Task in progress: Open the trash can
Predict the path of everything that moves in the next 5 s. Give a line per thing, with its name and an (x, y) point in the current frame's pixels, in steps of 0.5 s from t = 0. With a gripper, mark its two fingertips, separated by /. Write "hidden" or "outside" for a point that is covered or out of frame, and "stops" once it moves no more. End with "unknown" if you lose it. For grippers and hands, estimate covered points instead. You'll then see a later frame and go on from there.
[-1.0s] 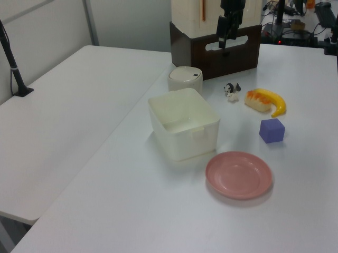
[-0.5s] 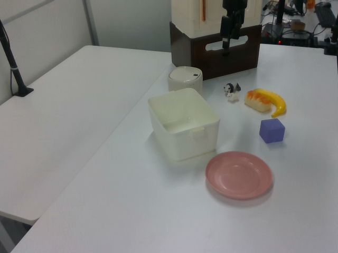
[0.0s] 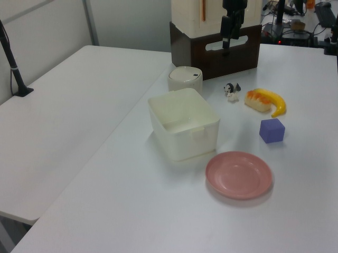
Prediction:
gripper: (235, 39)/(226, 48) (235, 39)/(226, 48) (235, 38)/(227, 47) (233, 44)/(228, 49) (231, 47)/(230, 47) (231, 47)/(231, 47) (231, 46)/(231, 47) (215, 60)/(215, 60) (200, 68)/(200, 68) (199, 66)/(199, 66) (197, 72)/(197, 72)

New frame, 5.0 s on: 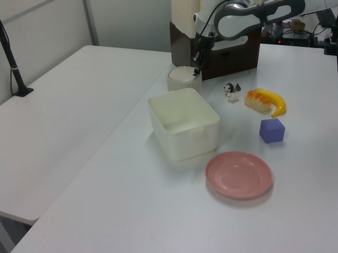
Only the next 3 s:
gripper: (197, 72)/(197, 72) (196, 70)/(195, 70) (200, 47)/(200, 47) (218, 40)/(218, 40) (231, 40)/(231, 41) (237, 33)/(229, 39) (238, 27)/(229, 36)

